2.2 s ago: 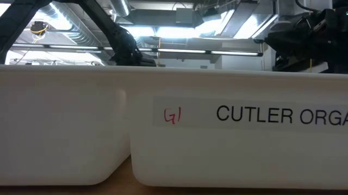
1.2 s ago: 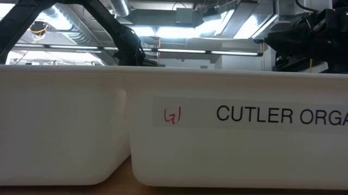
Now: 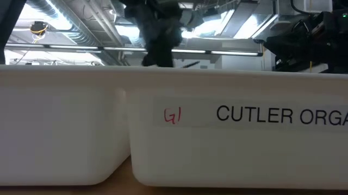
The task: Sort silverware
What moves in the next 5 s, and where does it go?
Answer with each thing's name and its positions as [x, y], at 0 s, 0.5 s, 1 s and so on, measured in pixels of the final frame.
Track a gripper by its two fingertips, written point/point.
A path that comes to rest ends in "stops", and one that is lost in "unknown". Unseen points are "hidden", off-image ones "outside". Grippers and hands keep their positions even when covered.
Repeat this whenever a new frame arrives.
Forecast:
metal table knife: [176, 70] [204, 29] [234, 26] [258, 41] [263, 54] [266, 63] [266, 65] hidden hidden hidden hidden
left gripper: [171, 73]/[173, 71] [207, 28]/[207, 25] [239, 25]/[241, 19] [249, 51]/[253, 45] [253, 66]/[257, 61] [255, 75]/[259, 71] [253, 77]/[252, 72] [247, 76]/[245, 66] [228, 67]/[237, 49] [177, 58]/[183, 46] [140, 69]/[147, 63]
right gripper: [263, 44]/[268, 38] [263, 44]/[268, 38] [268, 40]/[273, 34] [282, 26]/[287, 19] [279, 18]/[285, 11] [278, 10]/[284, 4] [282, 4]/[288, 0] [289, 2]/[294, 0] [287, 8]/[293, 6] [277, 43]/[282, 34] [272, 57]/[277, 46]

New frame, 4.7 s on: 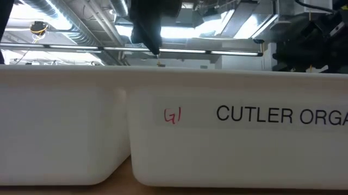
metal table knife: hidden hidden hidden hidden hidden hidden hidden hidden hidden [197, 69] [202, 59]
left gripper: [157, 55]/[161, 44] [129, 79]/[137, 76] [112, 94]/[129, 93] [113, 98]/[130, 97] [115, 102]/[130, 100] [119, 103]/[127, 102] [127, 101]/[131, 99] [143, 92]/[147, 90] [164, 83]/[167, 81] [185, 74]/[188, 71] [202, 59]/[204, 56]
right gripper: [272, 56]/[277, 45] [271, 57]/[277, 46] [271, 57]/[277, 46] [271, 57]/[277, 46] [271, 57]/[277, 46] [271, 57]/[277, 46] [271, 57]/[277, 46] [271, 57]/[277, 46] [271, 55]/[276, 45] [271, 52]/[276, 43] [273, 32]/[277, 23]

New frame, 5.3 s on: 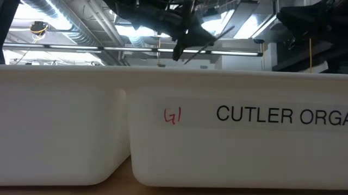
metal table knife: [209, 44] [210, 37] [209, 36] [208, 36] [210, 35] [212, 33] [214, 31] [218, 32] [232, 27] [266, 27] [302, 19]
left gripper: [214, 43]/[216, 39] [213, 37]/[215, 32] [210, 35]/[212, 31] [208, 36]/[210, 32] [209, 34]/[211, 31] [210, 32]/[213, 28] [212, 30]/[216, 25] [214, 30]/[218, 23] [190, 36]/[196, 26] [163, 45]/[169, 37] [131, 62]/[138, 56]
right gripper: [276, 16]/[281, 9] [272, 29]/[275, 19] [262, 36]/[265, 25] [238, 37]/[237, 27] [217, 39]/[214, 30] [210, 39]/[207, 32] [208, 38]/[206, 34] [214, 42]/[213, 38] [232, 39]/[232, 34] [265, 33]/[266, 28] [315, 32]/[318, 26]

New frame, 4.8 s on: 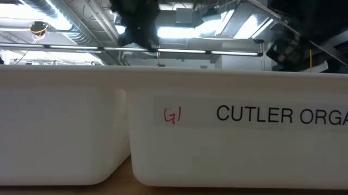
metal table knife: [294, 31] [281, 31] [265, 42] [262, 47] hidden hidden hidden hidden hidden hidden hidden
left gripper: [152, 52]/[159, 45] [126, 61]/[133, 54] [123, 60]/[130, 53] [123, 60]/[130, 53] [114, 64]/[121, 57] [100, 71]/[106, 64] [85, 91]/[98, 88] [82, 101]/[98, 98] [82, 104]/[96, 102] [83, 105]/[96, 103] [86, 105]/[95, 103]
right gripper: [289, 31]/[291, 25] [316, 55]/[320, 51] [315, 73]/[320, 70] [313, 77]/[318, 74] [312, 82]/[320, 77] [311, 86]/[323, 81] [310, 74]/[326, 70] [286, 61]/[303, 49] [275, 56]/[294, 43] stops

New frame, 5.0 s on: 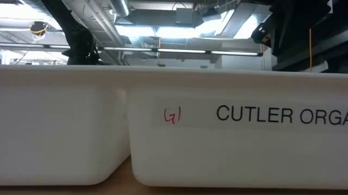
silver knife with ridged handle: hidden hidden hidden hidden hidden hidden hidden [177, 52] [181, 48] [185, 44] [188, 42]
left gripper: [86, 105]/[95, 103] [88, 105]/[92, 104] [90, 104]/[94, 103] [93, 103]/[96, 102] [101, 96]/[105, 95] [114, 87]/[117, 86] [142, 73]/[145, 69] [170, 58]/[172, 53] [179, 50]/[181, 46] [183, 45]/[185, 41] [185, 42]/[187, 37]
right gripper: [276, 56]/[295, 43] [275, 56]/[294, 44] [275, 56]/[294, 44] [274, 57]/[293, 44] [269, 58]/[287, 46] [260, 57]/[277, 46] [240, 47]/[247, 38] [220, 38]/[218, 30] [208, 41]/[202, 31] [198, 47]/[190, 35] [194, 49]/[191, 36]

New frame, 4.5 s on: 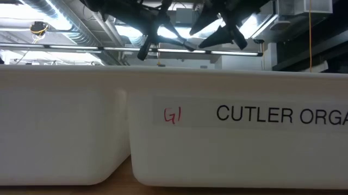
silver knife with ridged handle: [185, 44] [188, 42] [190, 39] [192, 37] [230, 28] [268, 19] [289, 10] [283, 7] [279, 28] [273, 62] [266, 73]
left gripper: [183, 45]/[185, 41] [185, 42]/[187, 37] [187, 38]/[189, 33] [188, 35]/[190, 30] outside outside outside outside [104, 25]/[101, 16] [105, 47]/[103, 39] [104, 54]/[103, 47]
right gripper: [198, 47]/[190, 35] [194, 49]/[191, 36] [190, 51]/[191, 38] [185, 54]/[191, 40] [226, 40]/[231, 29] [267, 26]/[270, 18] [296, 15]/[299, 9] [309, 15]/[312, 10] [318, 39]/[321, 34] [315, 74]/[320, 69] [311, 87]/[319, 80]

